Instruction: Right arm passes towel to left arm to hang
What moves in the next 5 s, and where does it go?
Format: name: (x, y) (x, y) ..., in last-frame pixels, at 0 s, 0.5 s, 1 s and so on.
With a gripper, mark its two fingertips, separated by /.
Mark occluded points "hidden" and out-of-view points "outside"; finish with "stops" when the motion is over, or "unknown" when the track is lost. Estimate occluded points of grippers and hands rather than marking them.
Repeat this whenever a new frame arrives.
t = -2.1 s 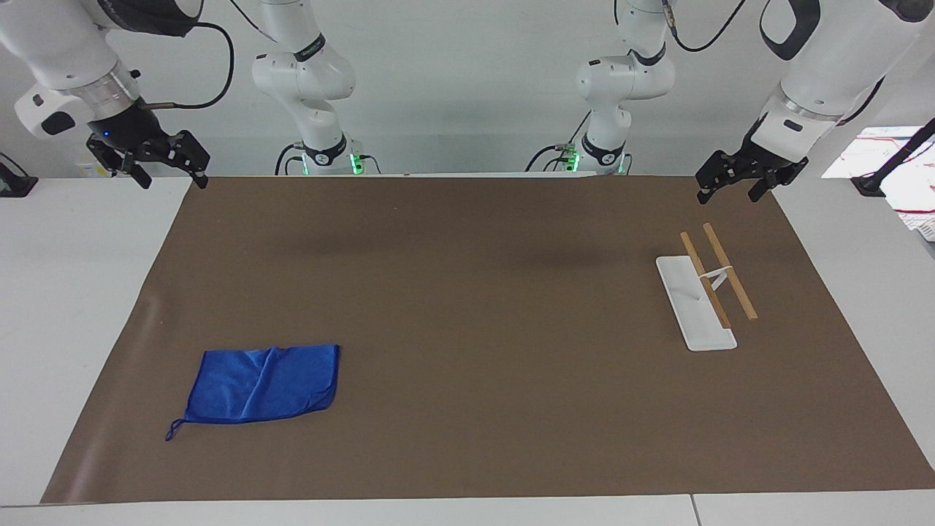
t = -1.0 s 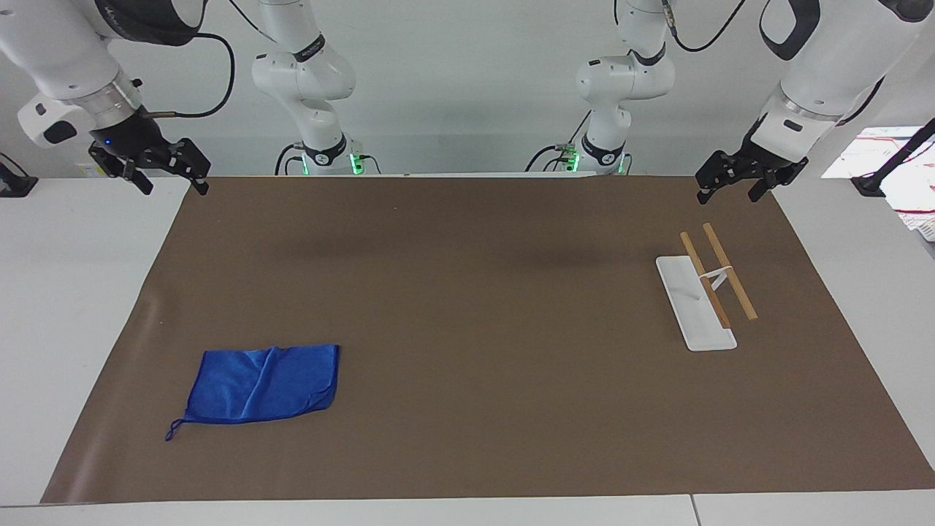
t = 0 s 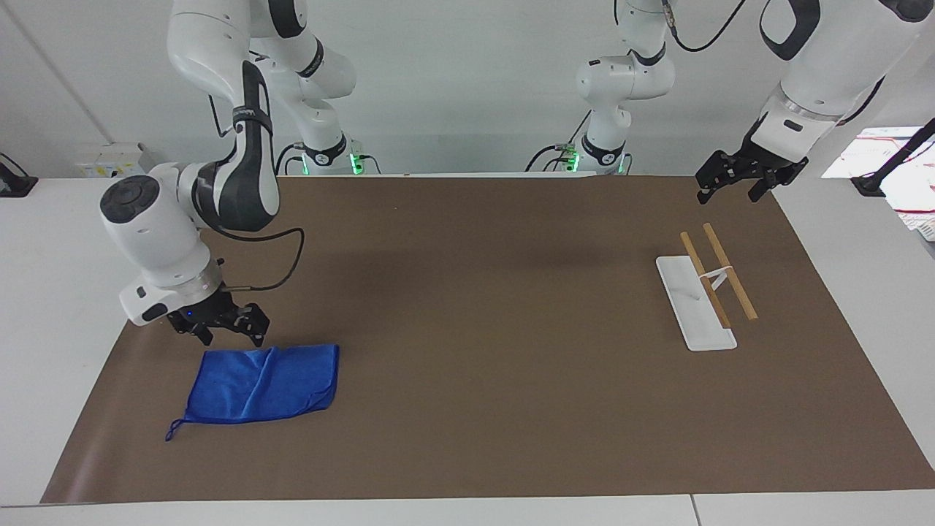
blue towel: (264, 384) (264, 384) (264, 384) (260, 384) (287, 375) (333, 361) (404, 333) (482, 298) (534, 261) (556, 241) (562, 236)
robot's left gripper: (704, 200)/(751, 198) (704, 200)/(751, 198) (704, 200)/(751, 198) (704, 200)/(751, 198) (704, 200)/(751, 198) (704, 200)/(751, 198) (704, 200)/(751, 198) (694, 199)/(742, 198) (664, 212)/(704, 203) (621, 234)/(636, 209) (608, 239)/(609, 209)
robot's right gripper: (210, 343)/(257, 344) (226, 373)/(270, 375) (245, 384)/(278, 385) (256, 385)/(262, 385) (261, 376)/(263, 376) (315, 358)/(317, 358) (393, 325)/(395, 326) (478, 292)/(479, 292) (533, 252)/(534, 253) (551, 229)/(552, 229) (558, 225)/(559, 226)

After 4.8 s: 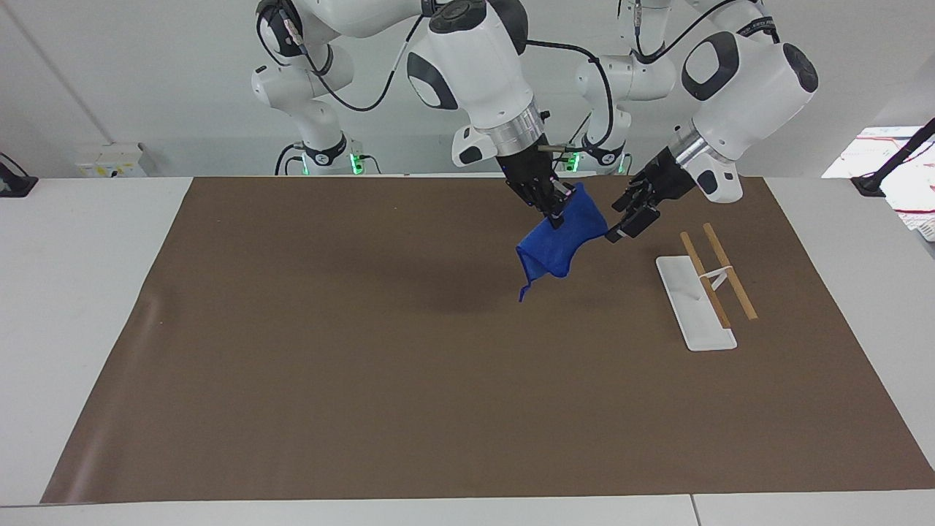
blue towel: (561, 237) (562, 235) (564, 235) (564, 241) (573, 254) (591, 277) (637, 280) (684, 288) (719, 292) (729, 289) (733, 289)
robot's left gripper: (611, 238)/(615, 210) (605, 246)/(602, 216) (600, 246)/(598, 237) (603, 243)/(603, 243) (603, 244)/(603, 243) (612, 245)/(612, 245) (659, 253)/(660, 253) (726, 263)/(727, 262) (782, 270)/(783, 270) (807, 266)/(808, 266) (814, 268)/(814, 267)
robot's right gripper: (556, 226)/(558, 226) (558, 225)/(559, 226) (558, 225)/(559, 226) (558, 225)/(559, 226) (541, 225)/(562, 233) (450, 249)/(498, 259) (307, 265)/(359, 274) (187, 211)/(242, 219) (148, 190)/(200, 198) (153, 191)/(203, 198) (143, 189)/(194, 193)

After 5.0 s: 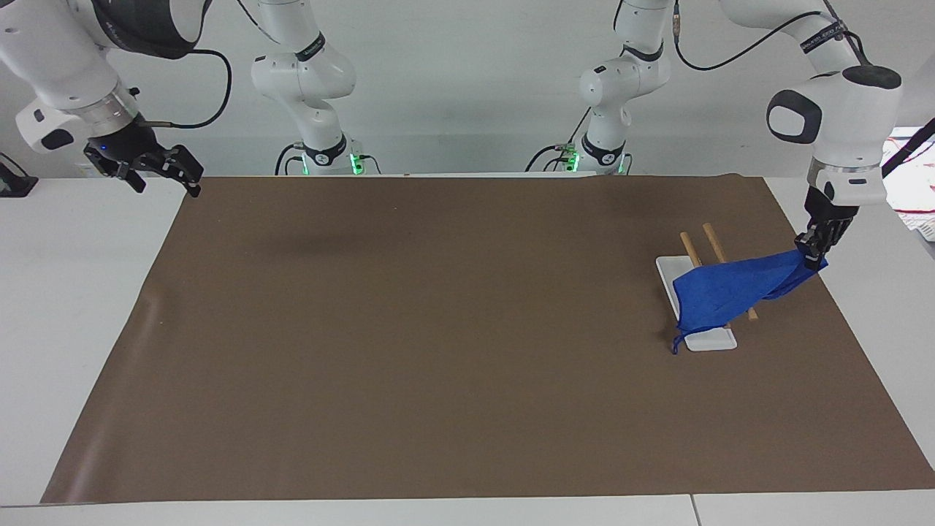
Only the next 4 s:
blue towel: (733, 289) (729, 292) (720, 294) stops
robot's left gripper: (814, 268)/(814, 267) (804, 273)/(812, 267) (797, 267)/(827, 248) (731, 254)/(773, 242) (709, 231)/(754, 223) (704, 221)/(748, 214) (697, 206)/(740, 198) (706, 206)/(753, 200) (705, 203)/(753, 199)

